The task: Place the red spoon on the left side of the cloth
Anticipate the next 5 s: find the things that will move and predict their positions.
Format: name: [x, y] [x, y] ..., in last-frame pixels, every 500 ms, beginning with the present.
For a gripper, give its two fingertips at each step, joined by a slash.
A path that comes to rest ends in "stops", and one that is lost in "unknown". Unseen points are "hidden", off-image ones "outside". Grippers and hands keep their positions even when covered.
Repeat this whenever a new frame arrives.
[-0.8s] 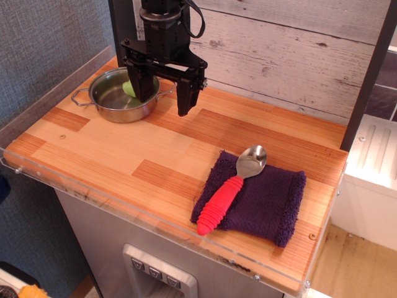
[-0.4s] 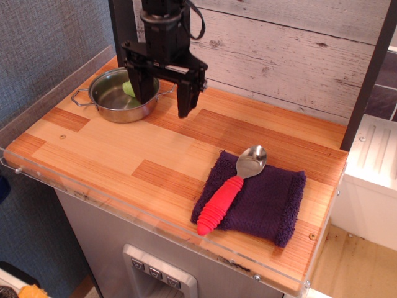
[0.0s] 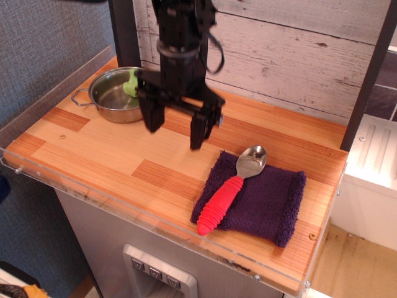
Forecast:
red-handled metal spoon: [231, 189] [231, 189] [231, 189] [231, 189] [230, 190] [234, 188] [233, 175] [204, 164] [172, 156] [166, 156] [162, 158]
black robot gripper: [153, 132]/[195, 149] [189, 175]/[234, 201] [205, 183]/[250, 213] [217, 190]/[261, 222] [213, 193]/[256, 223] [215, 193]/[249, 214] [216, 181]/[242, 196] [189, 169]/[211, 181] [158, 161]/[178, 172] [153, 157]/[176, 169] [150, 152]/[179, 166]

